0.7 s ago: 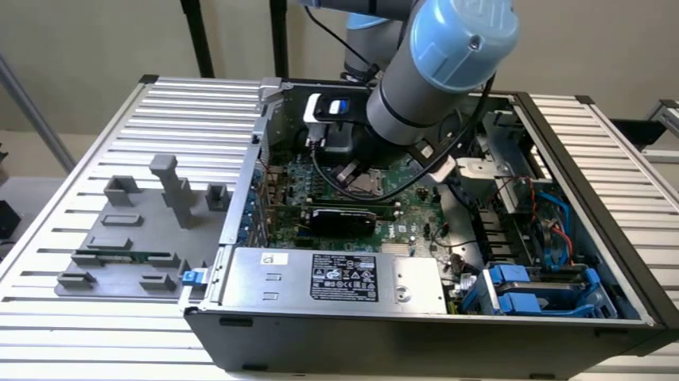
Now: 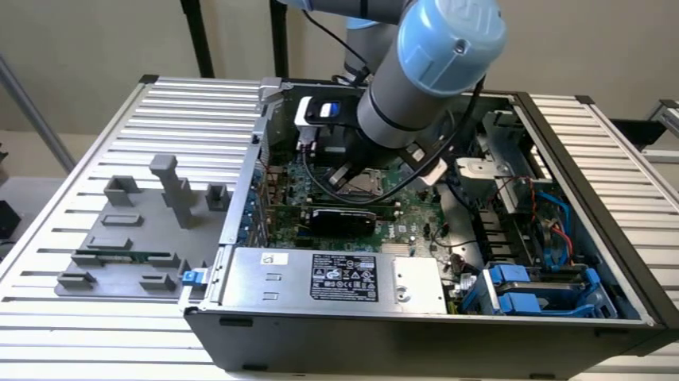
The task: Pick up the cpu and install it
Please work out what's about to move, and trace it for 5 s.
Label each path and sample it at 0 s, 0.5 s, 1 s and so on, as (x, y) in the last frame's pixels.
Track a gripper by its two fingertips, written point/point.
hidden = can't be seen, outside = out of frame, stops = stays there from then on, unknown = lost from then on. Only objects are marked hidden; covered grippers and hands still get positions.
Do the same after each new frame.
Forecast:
gripper: (344, 180)/(344, 180) (340, 184)/(340, 184) (338, 186)/(338, 185) (337, 186)/(337, 186) (336, 188)/(336, 188) (334, 188)/(335, 188) (334, 190)/(334, 190) stops

